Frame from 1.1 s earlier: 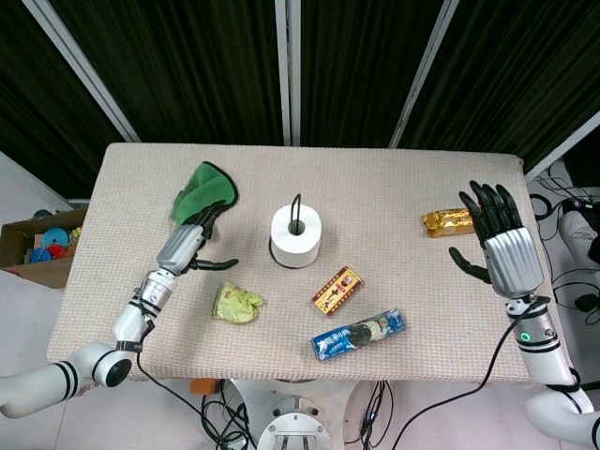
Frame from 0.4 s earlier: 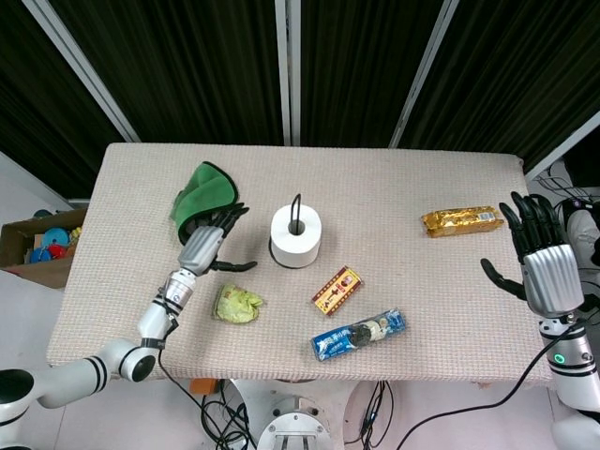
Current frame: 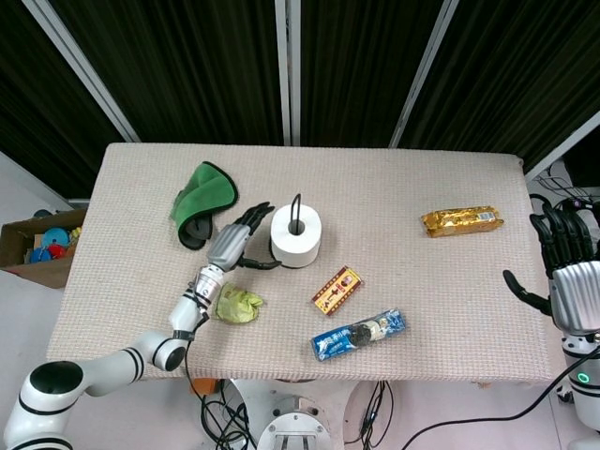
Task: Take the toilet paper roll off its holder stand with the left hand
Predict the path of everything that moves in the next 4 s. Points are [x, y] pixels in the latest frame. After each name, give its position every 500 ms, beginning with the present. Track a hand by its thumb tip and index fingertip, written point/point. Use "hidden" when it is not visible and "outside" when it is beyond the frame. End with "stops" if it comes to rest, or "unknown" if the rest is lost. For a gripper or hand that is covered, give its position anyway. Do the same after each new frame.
white toilet paper roll: [295, 235] [295, 235] [295, 235] [294, 224] [283, 187] [232, 178] [174, 234] [165, 264] [164, 269]
left robot hand: [280, 262]/[274, 207] [296, 260]/[288, 202] [295, 258]/[292, 199] [295, 245]/[292, 192] [285, 216]/[276, 150] [237, 213]/[222, 138] [181, 262]/[167, 203] [170, 287]/[155, 233] [169, 292]/[148, 233]
right robot hand: [505, 272]/[532, 216] [516, 279]/[545, 225] [522, 278]/[552, 224] [524, 278]/[555, 224] [524, 279]/[557, 226] [522, 282]/[553, 230] [517, 286]/[545, 234] stops

